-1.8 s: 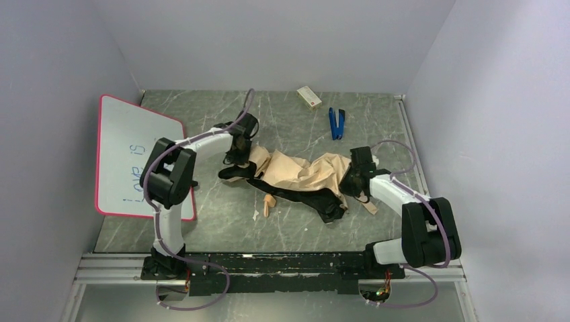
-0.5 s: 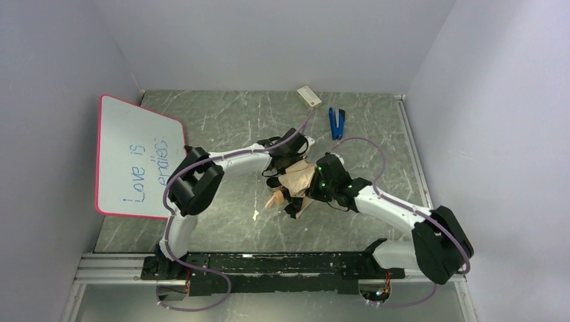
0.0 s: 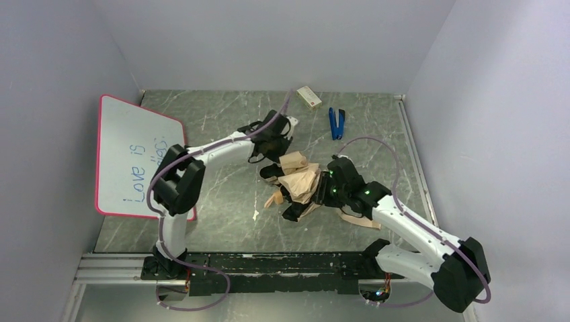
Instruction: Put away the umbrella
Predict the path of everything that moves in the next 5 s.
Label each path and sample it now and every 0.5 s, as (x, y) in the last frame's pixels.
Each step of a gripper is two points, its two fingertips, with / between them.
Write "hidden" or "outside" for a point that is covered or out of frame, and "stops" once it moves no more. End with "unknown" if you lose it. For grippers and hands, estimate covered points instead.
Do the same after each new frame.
beige and black folding umbrella: (298, 185) (301, 184) (301, 184) (301, 187) (294, 186) (288, 184) (288, 184) (288, 184) (285, 182) stops
robot's left gripper: (279, 157)/(284, 160) (257, 152)/(258, 152) (255, 206)/(255, 206) (265, 197)/(265, 197) (262, 179)/(262, 179) (248, 163)/(248, 163) (240, 196)/(240, 196) (252, 187)/(253, 187) (250, 172)/(251, 172) (238, 159)/(246, 160) (243, 128)/(266, 137)
robot's right gripper: (313, 198)/(322, 200) (323, 170)/(332, 171) (336, 165)/(344, 167) (313, 177)/(319, 177) (296, 182)/(302, 183) (316, 171)/(324, 171) (312, 175)/(315, 175) (305, 186)/(307, 186) (301, 172)/(306, 172) (323, 167)/(335, 168) (307, 180)/(323, 180)

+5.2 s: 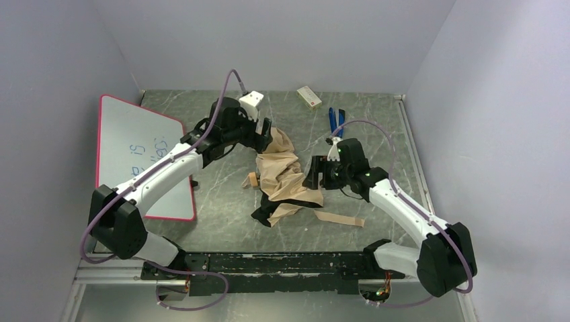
robot's left gripper: (252, 128)/(272, 139) (263, 142)/(277, 159) (265, 154)/(275, 176) (277, 168)/(283, 191) (278, 170)/(281, 188) (276, 169)/(280, 184) stops
robot's right gripper: (303, 184)/(319, 183) (278, 198)/(292, 195) (288, 190)/(308, 185) (297, 208)/(317, 204) (296, 211)/(313, 208) (293, 212)/(306, 209) (300, 214)/(300, 214) (292, 235)/(293, 235) (290, 238)/(290, 238) (299, 239)/(299, 239) (292, 248)/(292, 248)

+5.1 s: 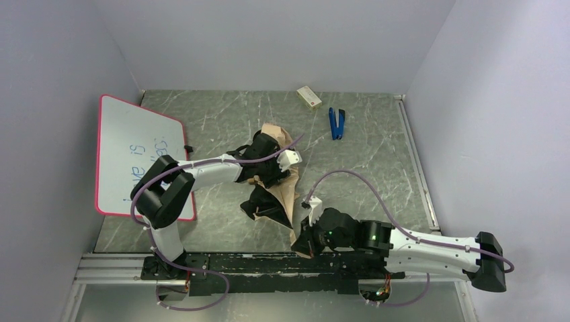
robot's right gripper: (292, 249)/(292, 249) (291, 249)/(291, 249) (293, 252)/(293, 252) (283, 251)/(283, 250) (291, 255)/(291, 255) (297, 258)/(297, 258) (292, 273)/(292, 272) (288, 283)/(291, 278) (275, 283)/(285, 271) (285, 268)/(299, 257) (308, 226)/(323, 226)

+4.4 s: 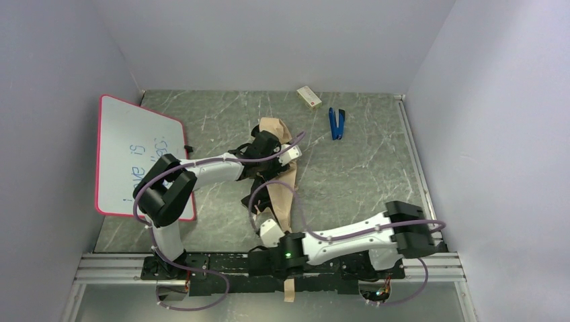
beige and black folding umbrella: (273, 173) (274, 173) (274, 173) (274, 173) (274, 173) (274, 174) (273, 177) (273, 183) (273, 190) (273, 192) (273, 195)
robot's left gripper: (271, 160)/(277, 173) (272, 163)/(276, 175) (272, 173)/(273, 182) (274, 173)/(276, 186) (266, 157)/(276, 175) (248, 166)/(261, 183) (242, 164)/(257, 180) (227, 138)/(246, 150) (255, 132)/(265, 151) (269, 148)/(271, 171) (271, 174)/(271, 194)
robot's right gripper: (283, 271)/(297, 259) (304, 237)/(320, 235) (309, 189)/(326, 192) (305, 132)/(322, 132) (285, 137)/(295, 124) (281, 156)/(283, 141) (279, 176)/(279, 162) (280, 178)/(280, 170) (282, 187)/(282, 179) stops

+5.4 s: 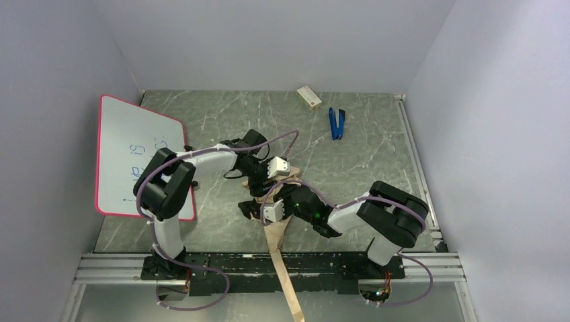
beige and black folding umbrella: (273, 199) (273, 199) (272, 194) (272, 189) (272, 186) (271, 186) stops
robot's left gripper: (268, 185)/(268, 199) (267, 192)/(267, 196) (264, 186)/(264, 191) (259, 180)/(260, 184) (260, 176)/(260, 180) (260, 175)/(260, 179) (260, 176)/(260, 180) (259, 170)/(260, 183) (248, 167)/(257, 187) (209, 147)/(228, 158) (239, 139)/(251, 157)
robot's right gripper: (281, 192)/(280, 185) (281, 195)/(280, 180) (287, 201)/(292, 182) (307, 152)/(323, 142) (287, 151)/(299, 139) (276, 174)/(278, 157) (280, 191)/(281, 174) (279, 185)/(280, 180) (280, 184)/(281, 178) (281, 179)/(282, 173) (285, 185)/(285, 179)

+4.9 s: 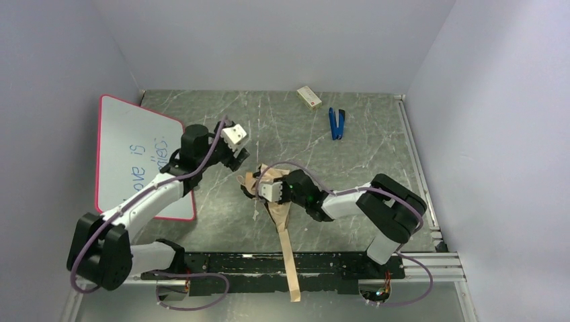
beige and black folding umbrella: (270, 190) (270, 193) (271, 194) (273, 195) (275, 194) (277, 193) (279, 191) stops
robot's left gripper: (235, 137)/(249, 154) (261, 160)/(264, 178) (264, 180)/(265, 197) (267, 188)/(267, 196) (267, 191)/(267, 195) (266, 185)/(266, 190) (266, 184)/(266, 189) (268, 182)/(268, 187) (270, 179)/(270, 183) stops
robot's right gripper: (284, 184)/(284, 177) (284, 186)/(284, 180) (284, 186)/(284, 180) (286, 188)/(285, 182) (286, 196)/(286, 185) (288, 196)/(296, 182) (312, 158)/(328, 152) (300, 146)/(317, 138) (290, 165)/(298, 150) (292, 183)/(295, 167) (291, 190)/(293, 179)

